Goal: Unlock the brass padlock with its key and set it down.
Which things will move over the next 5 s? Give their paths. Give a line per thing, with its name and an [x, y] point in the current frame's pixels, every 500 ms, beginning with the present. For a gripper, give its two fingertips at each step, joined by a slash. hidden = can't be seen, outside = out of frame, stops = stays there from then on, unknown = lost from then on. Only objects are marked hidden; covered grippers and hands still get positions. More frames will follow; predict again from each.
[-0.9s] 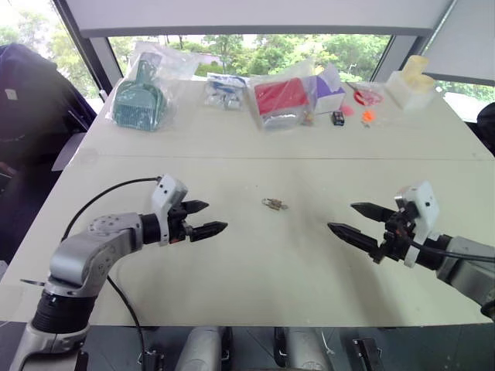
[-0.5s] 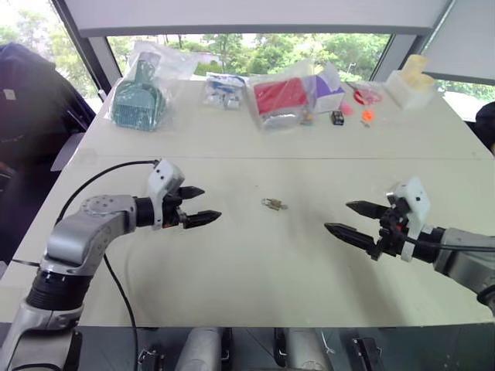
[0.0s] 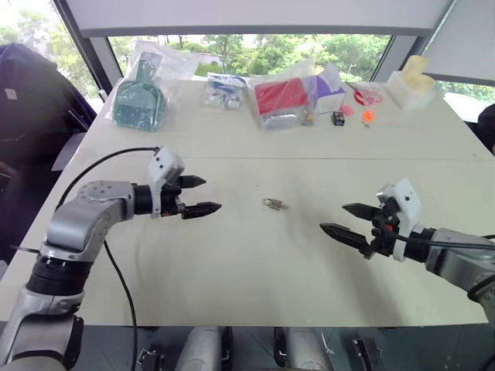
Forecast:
brass padlock: [272, 203] [278, 204] [278, 204] [278, 204] [281, 208] [287, 166] [290, 157] [288, 156] [288, 159] [286, 156] [284, 150]
small silver key: [284, 207] [290, 208] [290, 208] [290, 208] [292, 213] [300, 166] [305, 155] [304, 154] [303, 158] [300, 154] [298, 148]
left gripper: [207, 181]/[222, 206] [262, 162]/[260, 194] [289, 185]/[280, 214] [282, 193]/[275, 220] [285, 203]/[284, 215] [293, 162]/[291, 173] [296, 150]/[293, 165] [295, 148]/[295, 164] [295, 151]/[294, 166] [293, 147]/[292, 162] [291, 140]/[290, 155]
right gripper: [342, 206]/[319, 225] [326, 212]/[302, 230] [336, 215]/[306, 227] [338, 216]/[306, 223] [340, 224]/[307, 230] [336, 179]/[312, 183] [312, 165]/[294, 166] [307, 162]/[296, 161] [302, 158]/[298, 156] [299, 154]/[297, 151] [296, 148]/[295, 145]

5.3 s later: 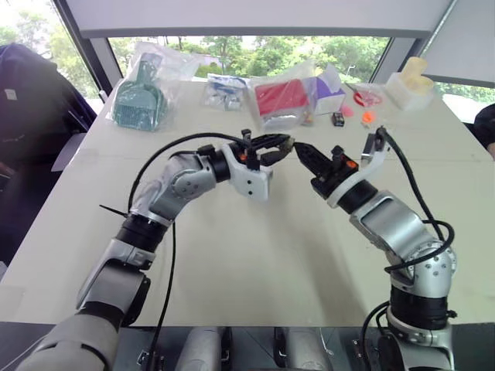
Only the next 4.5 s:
brass padlock: [283, 147] [284, 145] [287, 144] [290, 143] [292, 144] [294, 143] [292, 141] [289, 144] [288, 152] [285, 195]
left gripper: [290, 137]/[289, 151] [291, 135]/[288, 152] [295, 135]/[291, 153] [299, 135]/[293, 154] [277, 121]/[283, 153] [265, 111]/[279, 149] [273, 111]/[286, 145] [277, 108]/[285, 144] [257, 119]/[271, 150] [240, 175]/[252, 207]
right gripper: [295, 145]/[294, 142] [292, 145]/[290, 142] [290, 147]/[287, 142] [288, 148]/[285, 143] [290, 147]/[288, 143] [293, 146]/[291, 142] [291, 145]/[289, 142] [286, 151]/[283, 148] [287, 160]/[284, 157] [286, 198]/[283, 195]

